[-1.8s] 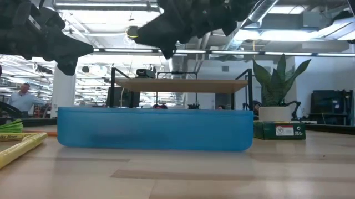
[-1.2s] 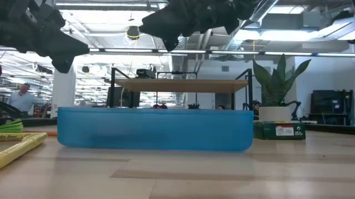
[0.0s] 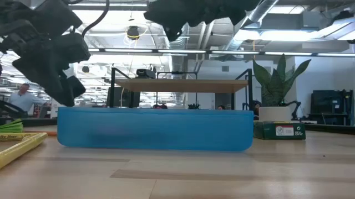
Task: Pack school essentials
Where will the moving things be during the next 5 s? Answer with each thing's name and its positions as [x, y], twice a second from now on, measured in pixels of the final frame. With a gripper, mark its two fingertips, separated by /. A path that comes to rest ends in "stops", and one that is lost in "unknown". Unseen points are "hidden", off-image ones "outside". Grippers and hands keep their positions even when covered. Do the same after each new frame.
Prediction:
green sticky note pad: [6, 127] [6, 127] [3, 130] [7, 129] [6, 129] [11, 116] [41, 97] [95, 103] [120, 114] [110, 125] [110, 125]
robot's left gripper: [69, 106]/[58, 97] [32, 118]/[10, 107] [23, 135]/outside [24, 134]/outside [7, 131]/[2, 130] [12, 113]/[12, 113] [72, 42]/[72, 42] [121, 72]/[121, 72] [132, 90]/[131, 88] [130, 50]/[123, 40] [104, 41]/[99, 35]
robot's right gripper: [152, 8]/[147, 17] [153, 6]/[149, 14] [154, 7]/[149, 15] [154, 7]/[149, 15] [154, 7]/[149, 16] [154, 7]/[149, 16] [163, 10]/[158, 18] outside/[187, 6] outside/[190, 4] stops

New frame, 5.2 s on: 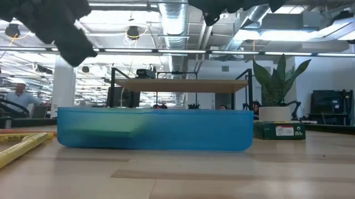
robot's left gripper: [94, 56]/[90, 51] [58, 82]/[54, 77] [31, 90]/[26, 83] [21, 90]/[14, 84] [25, 89]/[18, 83] [34, 87]/[28, 81] [40, 86]/[34, 80] [37, 94]/[31, 89] [39, 90]/[33, 85] [41, 91]/[31, 83] [44, 92]/[35, 84]
robot's right gripper: outside/[189, 3] outside/[189, 2] outside/[189, 2] [187, 4]/[183, 11] [180, 11]/[176, 18] [180, 11]/[176, 18] [179, 9]/[176, 16] [179, 9]/[176, 16] [179, 8]/[175, 15] [180, 5]/[176, 13] [179, 5]/[175, 12]

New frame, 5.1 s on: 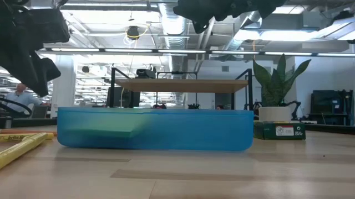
yellow highlighter: [20, 149] [20, 149] [20, 149] [20, 149] [20, 149] [20, 149] [20, 149] [20, 149] [20, 149] [27, 148] [40, 146]
robot's left gripper: [43, 94]/[33, 86] [47, 93]/[36, 83] [51, 90]/[40, 81] [56, 73]/[45, 60] [49, 86]/[36, 76] [34, 87]/[21, 75] [20, 92]/[3, 81] [48, 100]/[26, 96] [56, 118]/[29, 118] [52, 139]/[18, 144] [52, 143]/[18, 150]

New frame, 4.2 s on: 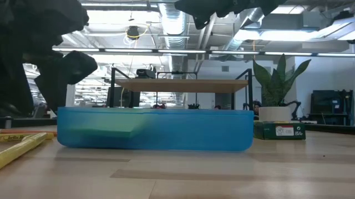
yellow highlighter: [20, 149] [32, 147] [44, 146] [57, 144] [55, 144] [54, 144] [56, 143] [58, 143] [58, 144] [64, 142] [58, 136]
yellow highlighter: [16, 137] [16, 137] [16, 137] [17, 137] [10, 136] [7, 136] stops
robot's left gripper: [60, 114]/[32, 114] [52, 143]/[18, 149] [45, 145]/[21, 150] [33, 143]/[27, 144] [34, 125]/[33, 125] [39, 123]/[19, 125] [36, 123]/[10, 126] [37, 143]/[13, 148] [33, 144]/[29, 144] [36, 141]/[33, 141] [38, 120]/[37, 120]

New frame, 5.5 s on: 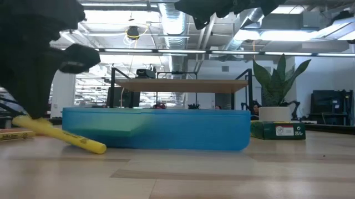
yellow highlighter: [59, 134] [65, 112] [44, 123] [23, 134] [7, 143] [7, 143] [3, 141] [56, 109] [108, 77] [143, 82] [162, 106]
robot's left gripper: [40, 118]/[40, 118] [58, 81]/[58, 81] [84, 41]/[84, 41] [46, 64]/[45, 64] [44, 106]/[7, 110] [31, 128]/outside [24, 147]/outside [4, 150]/[0, 151] [48, 88]/[48, 88] [115, 97]/[115, 97] [130, 112]/[126, 112]
robot's right gripper: outside/[176, 7] [181, 0]/[177, 8] [183, 0]/[178, 8] outside/[180, 6] outside/[180, 6] outside/[180, 6] outside/[180, 6] outside/[180, 6] outside/[180, 6] outside/[187, 0] outside/[188, 2]

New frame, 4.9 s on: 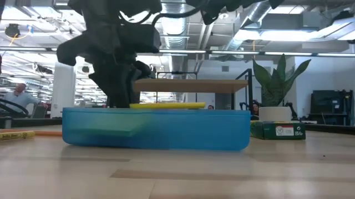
yellow highlighter: [7, 136] [7, 136] [7, 136] [7, 136] [8, 136] [9, 136] [16, 132] [59, 88] [132, 76] hidden hidden
robot's left gripper: [128, 113]/[127, 113] [103, 104]/[92, 104] [40, 85]/[28, 83] outside outside outside outside [11, 80]/[11, 80] [125, 70]/[125, 70] [139, 119]/[138, 119] [135, 98]/[124, 97]
robot's right gripper: outside/[187, 2] outside/[188, 2] outside/[188, 2] outside/[188, 3] outside outside outside [195, 3]/[191, 9] outside outside/[203, 5] outside/[203, 5]

